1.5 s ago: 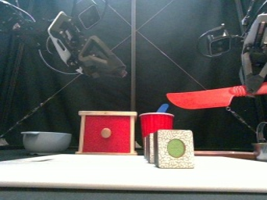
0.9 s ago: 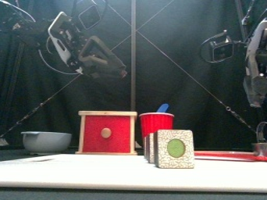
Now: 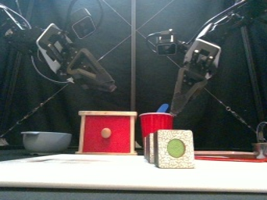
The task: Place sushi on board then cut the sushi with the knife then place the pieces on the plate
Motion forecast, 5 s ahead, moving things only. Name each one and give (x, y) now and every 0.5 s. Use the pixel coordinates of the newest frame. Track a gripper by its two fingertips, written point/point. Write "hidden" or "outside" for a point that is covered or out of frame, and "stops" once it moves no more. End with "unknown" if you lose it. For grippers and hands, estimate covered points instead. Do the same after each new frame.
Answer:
sushi piece with red centre: (156, 147) (156, 147) (156, 147) (160, 144) (174, 132) (193, 124) (195, 136) (196, 147) (196, 150) stops
robot's left gripper: (119, 87)/(115, 79) (115, 92)/(111, 84) (115, 93)/(110, 85) (115, 93)/(110, 85) (114, 95)/(109, 87) (114, 95)/(109, 87) (114, 95)/(110, 87) (113, 95)/(109, 87) (114, 95)/(110, 87) (112, 98)/(108, 90) (112, 98)/(107, 90)
robot's right gripper: (173, 103)/(172, 110) (154, 116)/(155, 121) (151, 127)/(152, 131) (153, 137)/(153, 138) (171, 117)/(171, 121) (189, 115)/(191, 118) (187, 126)/(191, 127) (185, 131)/(190, 132) (183, 104)/(183, 112) (161, 109)/(159, 117) (157, 123)/(155, 129)

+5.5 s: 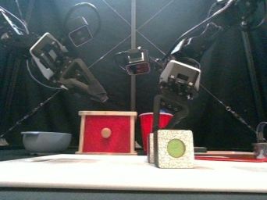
sushi piece with green centre: (161, 147) (185, 127) (208, 129) (212, 138) (217, 149) stops
sushi piece with red centre: (165, 148) (165, 148) (165, 148) (165, 148) (165, 148) (165, 148) (165, 148) (165, 148) (171, 142) (200, 127) (217, 131)
robot's right gripper: (154, 137)/(153, 140) (174, 124)/(173, 126) (202, 121)/(204, 123) (203, 133)/(207, 134) (195, 120)/(197, 124) (172, 96)/(168, 108) (165, 104)/(160, 116) (165, 125)/(159, 132) (164, 130)/(161, 133) (193, 112)/(192, 116) (224, 128)/(226, 129)

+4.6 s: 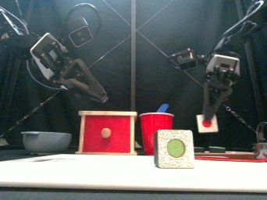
sushi piece with red centre: (207, 124) (219, 133) (231, 142) (237, 148) stops
sushi piece with green centre: (174, 149) (174, 149) (174, 149) (174, 149) (174, 149) (174, 149) (176, 149) (184, 142) (197, 118) (198, 128) (199, 139)
robot's right gripper: (201, 114)/(201, 117) (227, 130)/(229, 131) (229, 131)/(232, 132) (207, 89)/(203, 103) (190, 78)/(180, 101) (173, 99)/(163, 119) (178, 118)/(165, 132) (188, 128)/(181, 134) (196, 108)/(196, 112) (195, 117)/(198, 118) (194, 133)/(199, 133)

